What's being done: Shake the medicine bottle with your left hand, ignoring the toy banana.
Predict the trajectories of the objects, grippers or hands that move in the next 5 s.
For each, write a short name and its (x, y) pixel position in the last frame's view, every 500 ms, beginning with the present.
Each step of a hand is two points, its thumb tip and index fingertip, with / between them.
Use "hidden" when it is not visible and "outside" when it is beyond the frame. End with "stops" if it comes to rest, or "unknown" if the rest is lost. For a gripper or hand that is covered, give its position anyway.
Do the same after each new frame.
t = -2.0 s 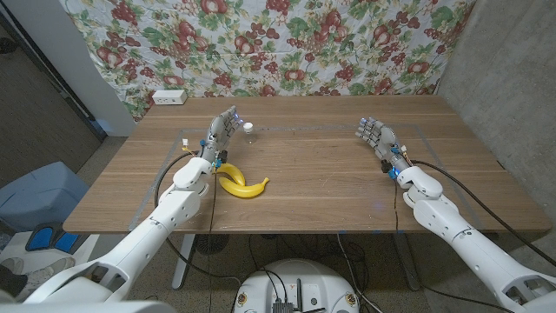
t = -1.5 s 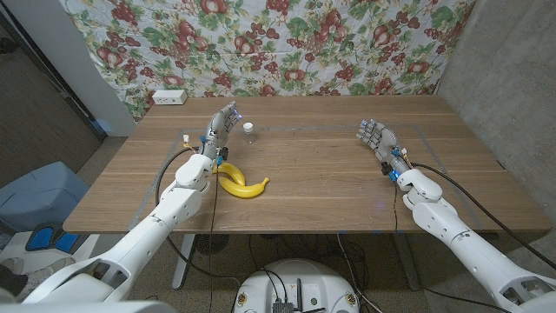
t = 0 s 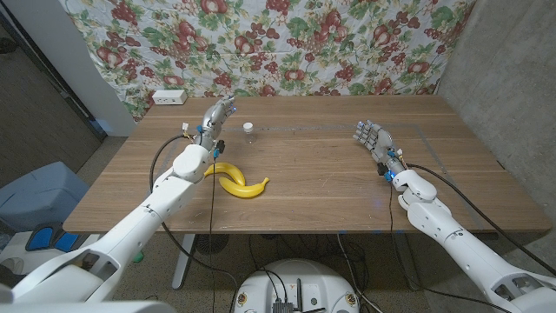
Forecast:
left robot hand: (234, 99)/(234, 104) (237, 100)/(233, 99) (240, 101)/(233, 97) (244, 104)/(232, 97) (248, 106)/(232, 96) (249, 110)/(232, 96) (250, 112)/(234, 98) (251, 115)/(235, 101) (252, 118)/(237, 104) (253, 121)/(238, 108) (254, 124)/(240, 111)

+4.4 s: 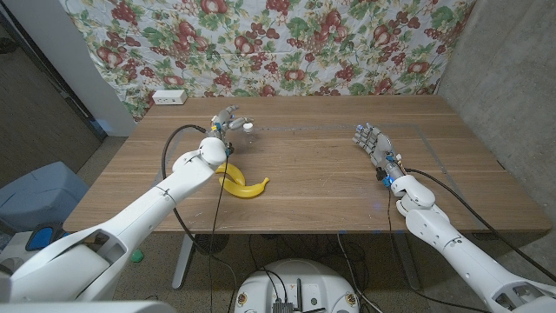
left robot hand: (253, 120)/(238, 107) (254, 123)/(240, 110) (255, 126)/(242, 114) (255, 128)/(244, 116) (254, 129)/(245, 118) (253, 129)/(246, 120) (252, 129)/(248, 122) (253, 128)/(252, 123) (254, 127)/(253, 123) (254, 125)/(253, 120) (255, 121)/(253, 116)

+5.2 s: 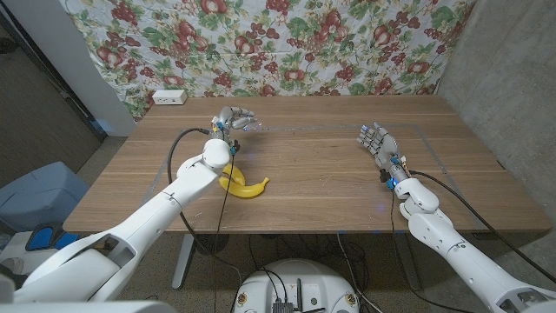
clear medicine bottle with white cap: (252, 124) (254, 123) (253, 121) (252, 115) (250, 108) (255, 113) (261, 122) (262, 124) (259, 115) (256, 106) (257, 107)
left robot hand: (256, 120)/(254, 114) (258, 117)/(255, 111) (258, 115)/(255, 109) (256, 110)/(253, 104) (254, 105)/(250, 99) (257, 107)/(256, 102) (260, 115)/(265, 111) (261, 117)/(266, 113) (260, 110)/(261, 106) (259, 103)/(256, 98) (260, 104)/(257, 98)

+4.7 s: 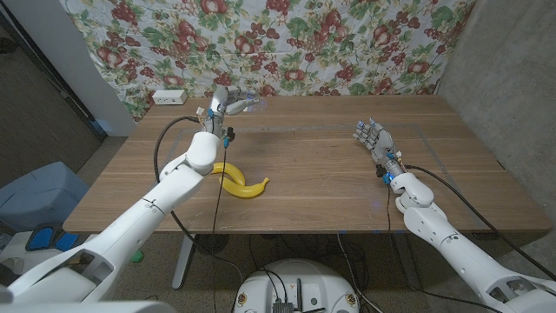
clear medicine bottle with white cap: (255, 103) (258, 109) (261, 117) (263, 122) (260, 115) (258, 109) (253, 103) (255, 109) (259, 118) (262, 126) (259, 118)
left robot hand: (259, 101)/(254, 95) (261, 106)/(259, 100) (263, 111)/(264, 105) (264, 115)/(268, 110) (263, 110)/(263, 104) (261, 105)/(259, 98) (257, 102)/(252, 95) (259, 106)/(255, 99) (261, 112)/(262, 107) (262, 118)/(268, 114) (262, 113)/(263, 107)

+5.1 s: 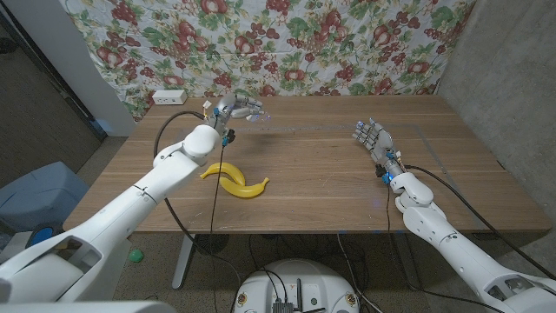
clear medicine bottle with white cap: (258, 116) (251, 105) (252, 108) (256, 117) (259, 121) (258, 119) (251, 105) (248, 103) (253, 110) (257, 118) (259, 123)
left robot hand: (262, 112)/(261, 105) (255, 103)/(251, 96) (256, 104)/(252, 98) (258, 111)/(259, 106) (260, 114)/(263, 109) (260, 113)/(262, 107) (255, 103)/(251, 96) (253, 101)/(248, 95) (255, 106)/(253, 101) (258, 112)/(259, 107) (259, 115)/(263, 111)

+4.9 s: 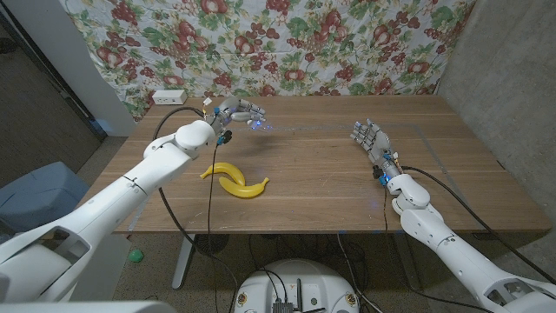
clear medicine bottle with white cap: (260, 124) (255, 116) (250, 107) (253, 109) (259, 121) (257, 117) (253, 108) (250, 103) (253, 108) (255, 113) (259, 120)
left robot hand: (260, 116)/(264, 112) (257, 110)/(257, 105) (254, 104)/(251, 98) (257, 107)/(253, 99) (259, 115)/(262, 110) (258, 111)/(259, 106) (255, 105)/(253, 99) (253, 101)/(248, 94) (257, 105)/(253, 97) (260, 110)/(257, 101) (261, 113)/(262, 107)

